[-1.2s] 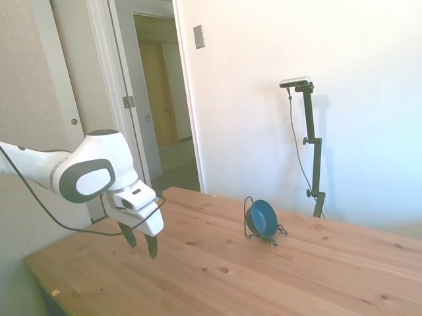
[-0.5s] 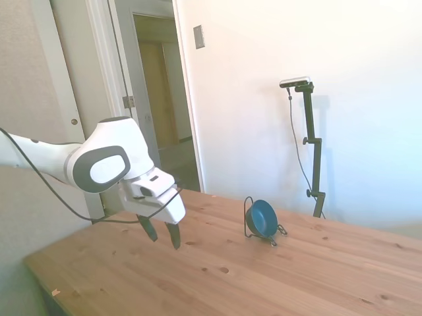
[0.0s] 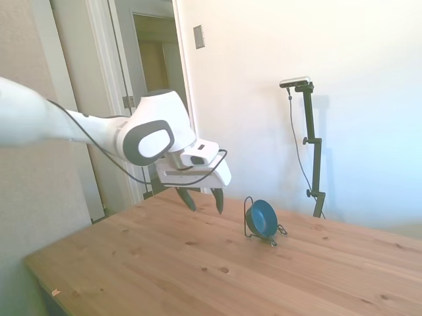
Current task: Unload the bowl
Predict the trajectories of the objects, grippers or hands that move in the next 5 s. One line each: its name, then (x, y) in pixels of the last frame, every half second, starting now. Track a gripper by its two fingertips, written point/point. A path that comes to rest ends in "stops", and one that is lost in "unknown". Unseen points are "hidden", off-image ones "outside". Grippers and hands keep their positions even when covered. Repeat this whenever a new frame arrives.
blue bowl: (262, 219) (262, 219) (262, 219) (262, 219) (262, 219) (262, 219) (262, 219) (262, 219) (264, 216) (272, 207) (269, 198)
gripper: (218, 212)/(194, 210) (255, 202)/(231, 198) (270, 204)/(244, 201) (269, 212)/(243, 209) (271, 212)/(245, 210) (267, 214)/(242, 212) (265, 216)/(241, 214) (258, 218)/(244, 216) (253, 217)/(251, 217) (261, 210)/(261, 210) (252, 194)/(252, 194)

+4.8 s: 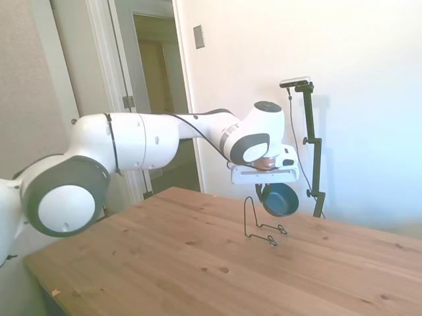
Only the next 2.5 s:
blue bowl: (280, 199) (253, 196) (226, 240) (221, 255) (222, 262) (222, 266)
gripper: (262, 200)/(262, 200) (234, 196)/(234, 196) (205, 238)/(205, 238) (198, 260)/(198, 260) (202, 261)/(201, 261) (210, 257)/(200, 257)

